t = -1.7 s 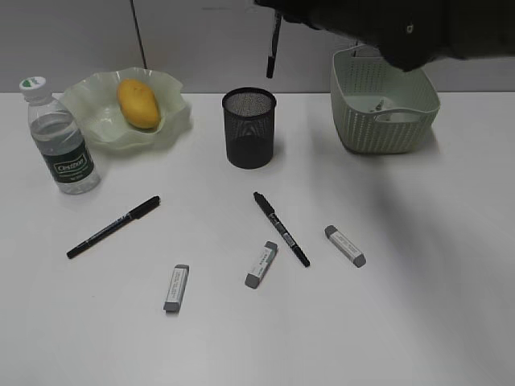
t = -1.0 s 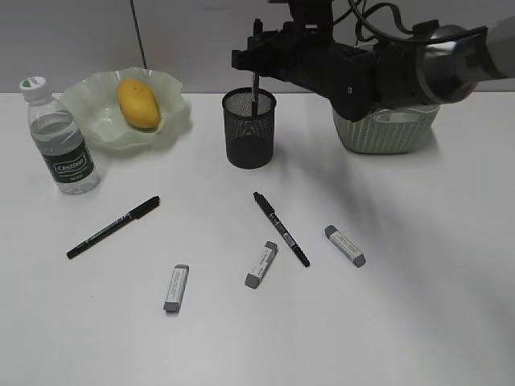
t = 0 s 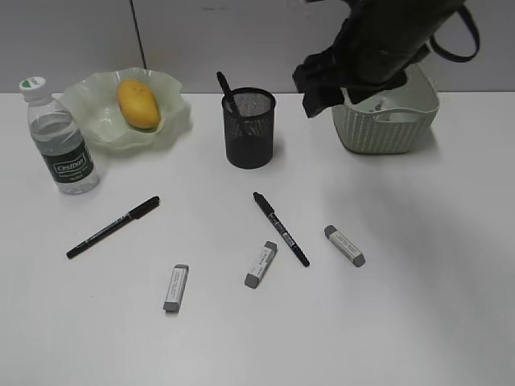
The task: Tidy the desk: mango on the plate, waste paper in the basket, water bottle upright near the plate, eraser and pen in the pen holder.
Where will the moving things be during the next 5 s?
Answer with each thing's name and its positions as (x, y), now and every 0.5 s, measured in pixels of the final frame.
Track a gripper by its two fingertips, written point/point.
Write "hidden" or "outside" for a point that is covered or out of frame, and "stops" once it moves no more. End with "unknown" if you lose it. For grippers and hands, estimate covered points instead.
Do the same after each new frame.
robot's left gripper: outside outside outside outside outside outside (14, 117)/(49, 129) (104, 149)/(130, 167) (125, 187)/(148, 202) (125, 202)/(146, 218) (130, 207)/(144, 218)
robot's right gripper: (310, 109)/(350, 97) (388, 146)/(439, 129) outside outside stops

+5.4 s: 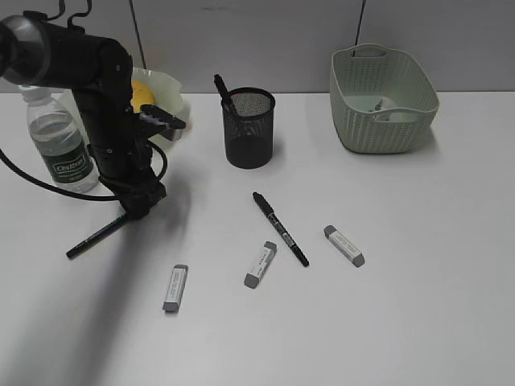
black marker pen: (113, 227) (120, 204) (179, 95) (229, 45) (248, 63) (250, 89) (245, 103) (242, 113) stops
robot's left gripper: (135, 209)/(140, 213) (140, 187)/(146, 190) (200, 51)/(207, 52) outside (247, 48)/(254, 48) (245, 65)/(262, 65) (235, 31)/(262, 35) (169, 81)/(197, 91) (74, 98)/(109, 104) outside outside

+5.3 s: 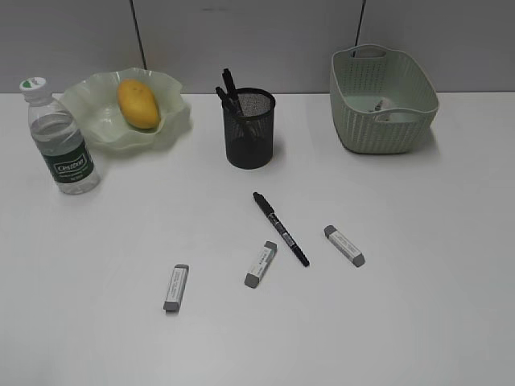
black marker pen: (281, 229) (281, 229) (281, 229) (281, 229) (281, 229) (281, 229) (281, 229) (281, 229) (281, 229) (292, 192) (307, 137)
robot's right gripper: outside outside outside (378, 151)/(426, 132) (296, 160)/(336, 143) (261, 187)/(294, 173) (255, 202)/(286, 190) (250, 204)/(278, 193) (258, 211)/(273, 205) (255, 180)/(263, 176) (276, 104)/(285, 99)

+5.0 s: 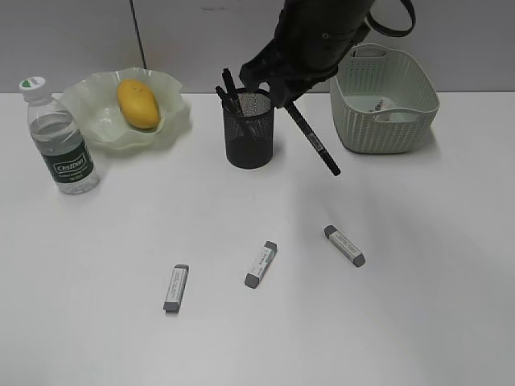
black marker pen: (308, 133) (286, 110) (263, 87) (246, 105) (254, 117) stops
robot's right gripper: (276, 98)/(286, 93) (242, 32)/(253, 28) (246, 24)/(256, 21) (236, 51)/(254, 45) (247, 77)/(272, 68) (331, 167)/(358, 152) (399, 183)/(435, 163) outside outside outside outside

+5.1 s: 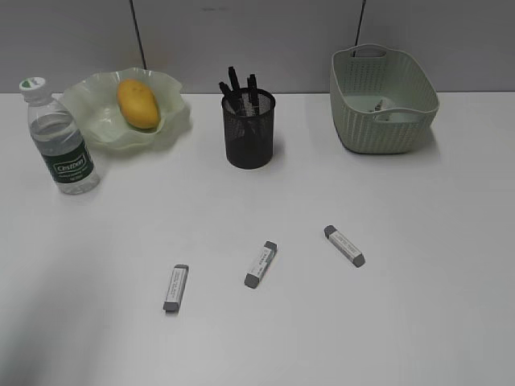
grey and white eraser: (176, 288) (176, 288) (176, 288) (175, 288) (169, 289) (182, 241) (201, 178) (237, 104) (248, 105) (252, 127) (256, 148)
robot's left gripper: outside (71, 262)/(111, 266) (145, 272)/(182, 275) (158, 272)/(192, 274) (163, 275)/(182, 277) (163, 275)/(175, 277) (195, 189)/(207, 190) (240, 73)/(251, 73) (247, 60)/(257, 61) (243, 75)/(260, 78) (225, 49)/(250, 53)

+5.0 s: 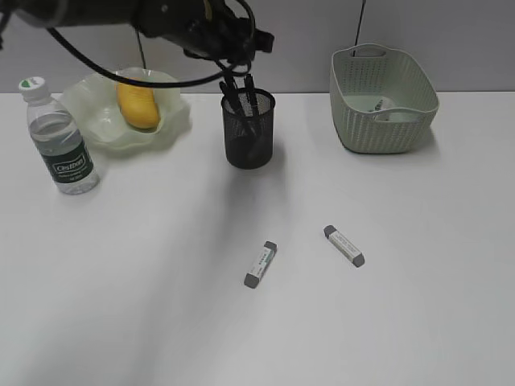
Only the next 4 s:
robot's left gripper: (225, 49)/(250, 53) (175, 97)/(202, 107) (106, 117)/(142, 123) (19, 131)/(58, 137) outside outside stops
robot's right gripper: outside outside outside outside outside outside outside outside (473, 202)/outside

